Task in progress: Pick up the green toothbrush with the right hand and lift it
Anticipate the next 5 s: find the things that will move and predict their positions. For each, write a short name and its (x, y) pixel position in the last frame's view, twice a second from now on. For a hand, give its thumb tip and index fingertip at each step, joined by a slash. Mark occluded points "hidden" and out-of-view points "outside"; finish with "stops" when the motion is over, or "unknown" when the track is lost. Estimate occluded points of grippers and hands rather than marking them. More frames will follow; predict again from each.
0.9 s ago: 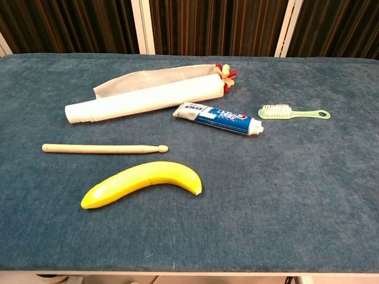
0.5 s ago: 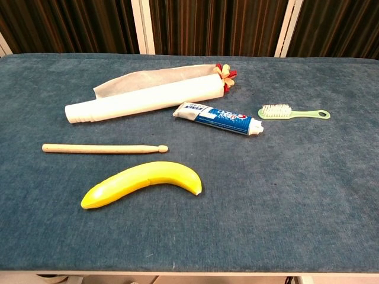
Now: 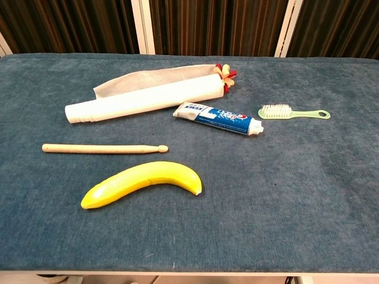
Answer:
green toothbrush: (290, 113) (290, 113) (290, 113) (290, 113) (289, 113) (289, 113) (289, 111) (287, 106) (285, 97) (281, 75) (254, 27)
right robot hand: outside (350, 111)/(339, 89) (325, 114)/(318, 101) (308, 118)/(302, 108) (301, 118)/(296, 110) (301, 118)/(296, 110) (301, 114)/(297, 107) (301, 108)/(296, 101) (298, 97)/(295, 89) (292, 74)/(287, 64) outside

